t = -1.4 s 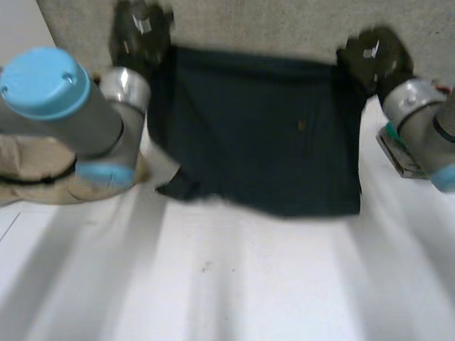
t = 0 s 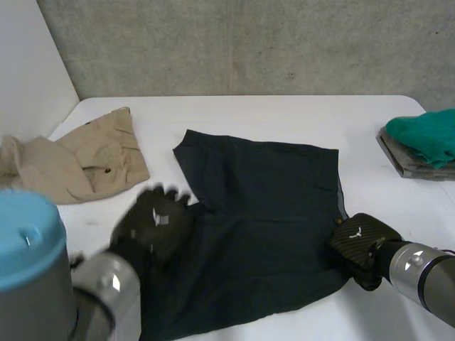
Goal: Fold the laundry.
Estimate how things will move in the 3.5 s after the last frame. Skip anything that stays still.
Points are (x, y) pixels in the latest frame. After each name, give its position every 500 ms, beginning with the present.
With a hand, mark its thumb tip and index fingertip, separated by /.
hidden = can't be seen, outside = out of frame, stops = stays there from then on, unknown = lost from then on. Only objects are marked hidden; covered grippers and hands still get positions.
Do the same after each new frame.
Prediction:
black shorts: (240, 233) (240, 233) (239, 232) (240, 229) (243, 226) (245, 222) (254, 220) (263, 217)
left robot hand: (195, 216)/(186, 196) (219, 169)/(209, 152) (210, 151)/(198, 135) (192, 188)/(182, 170) (182, 249)/(178, 230) (173, 310)/(173, 289) (184, 245)/(184, 227) (194, 179)/(195, 165)
right robot hand: (338, 261)/(330, 242) (335, 260)/(324, 241) (334, 259)/(322, 241) (335, 252)/(325, 233) (338, 240)/(328, 219) (340, 227)/(332, 205) (344, 222)/(337, 200) (348, 217)/(342, 196)

